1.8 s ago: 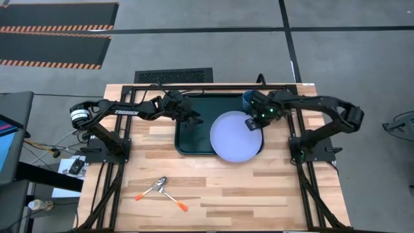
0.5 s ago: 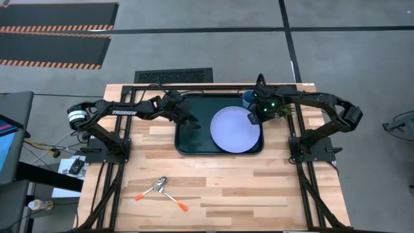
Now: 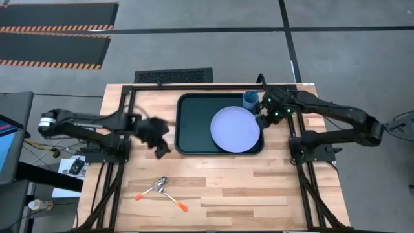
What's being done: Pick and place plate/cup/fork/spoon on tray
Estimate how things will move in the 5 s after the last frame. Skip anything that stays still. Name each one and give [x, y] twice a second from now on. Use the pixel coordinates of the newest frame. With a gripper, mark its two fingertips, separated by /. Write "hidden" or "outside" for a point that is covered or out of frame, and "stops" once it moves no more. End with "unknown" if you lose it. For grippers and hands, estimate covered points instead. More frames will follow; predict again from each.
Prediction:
fork with orange handle: [170, 197] [170, 197] [170, 197] [170, 197] [170, 197] [172, 197] [177, 187] [186, 160] [190, 141] [193, 126] [199, 129]
robot's left gripper: [167, 144]/[171, 151] [148, 170]/[155, 176] [147, 176]/[154, 180] [151, 181]/[158, 185] [153, 183]/[158, 186] [155, 185]/[155, 185] [157, 181]/[157, 181] [169, 146]/[169, 146] [185, 119]/[185, 119] [194, 107]/[194, 107] [199, 112]/[199, 112]

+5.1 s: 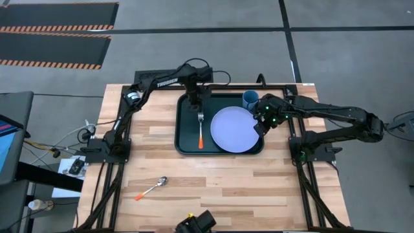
spoon with orange handle: [152, 188] [152, 188] [152, 188] [152, 188] [152, 188] [152, 188] [152, 188] [154, 186] [162, 179] [170, 172] [178, 159]
robot's left gripper: [200, 111]/[200, 111] [201, 113]/[201, 113] [200, 112]/[200, 113] [200, 112]/[200, 113] [192, 109]/[193, 113] [173, 138]/[172, 144] [170, 166]/[168, 171] [170, 176]/[167, 181] [167, 179]/[165, 182] [167, 182]/[167, 182] [186, 136]/[186, 136]

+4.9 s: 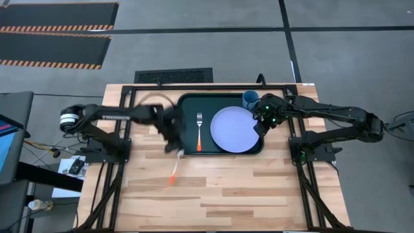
spoon with orange handle: [176, 166] [186, 134] stops
robot's left gripper: [183, 150]/[183, 150] [189, 116]/[189, 116] [190, 119]/[190, 119] [191, 118]/[191, 119] [191, 119]/[191, 119] [190, 121]/[191, 121] [191, 120]/[192, 121] [190, 108]/[192, 110] [175, 79]/[177, 84] [162, 106]/[162, 110] [155, 113]/[155, 117]
robot's right gripper: [255, 130]/[259, 127] [255, 130]/[258, 127] [255, 130]/[259, 127] [255, 130]/[259, 127] [255, 130]/[259, 127] [255, 130]/[259, 127] [255, 130]/[259, 127] [253, 126]/[256, 123] [258, 110]/[258, 102] [269, 115]/[268, 109] [275, 118]/[274, 112]

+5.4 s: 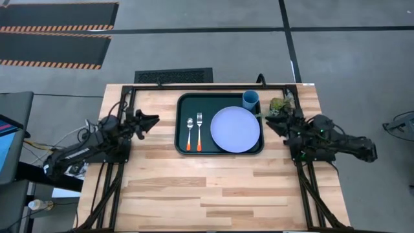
robot's right gripper: [267, 121]/[266, 116] [261, 124]/[261, 119] [259, 128]/[259, 123] stops

